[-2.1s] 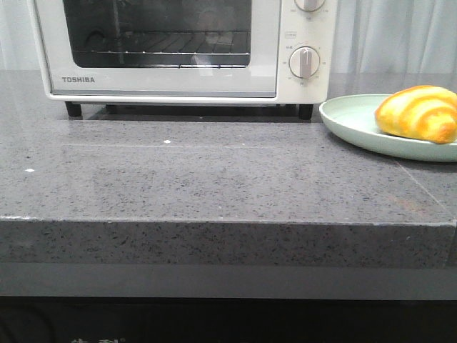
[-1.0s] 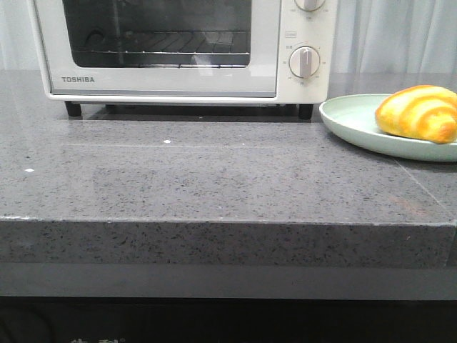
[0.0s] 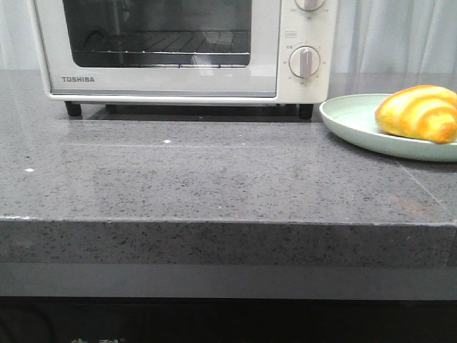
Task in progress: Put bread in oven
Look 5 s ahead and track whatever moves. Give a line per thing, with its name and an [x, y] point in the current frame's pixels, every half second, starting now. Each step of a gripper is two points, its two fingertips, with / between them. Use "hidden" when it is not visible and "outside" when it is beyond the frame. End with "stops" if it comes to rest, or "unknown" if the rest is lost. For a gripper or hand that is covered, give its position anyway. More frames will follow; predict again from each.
toaster oven door with glass window: [159, 41] [159, 41] [159, 41] [159, 41] [159, 41] [159, 41] [159, 41] [159, 41] [147, 109] [145, 123] [145, 123]
wire oven rack: [168, 45] [168, 45] [168, 45] [168, 45] [168, 45] [168, 45] [168, 45] [168, 45] [165, 53] [164, 57] [164, 57]

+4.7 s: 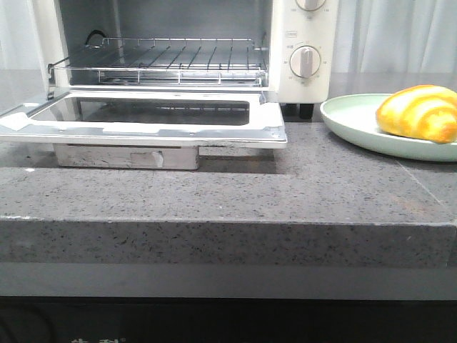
golden croissant bread: [421, 114] [421, 114] [423, 82] [425, 51] [399, 22] [262, 6] [202, 19] [204, 34] [205, 44] stops
robot's right gripper: outside outside [408, 118]/[451, 130] [416, 116]/[442, 123] [441, 12]/outside outside/[295, 2] [205, 21]/[228, 21] [187, 35]/[224, 35] outside outside outside

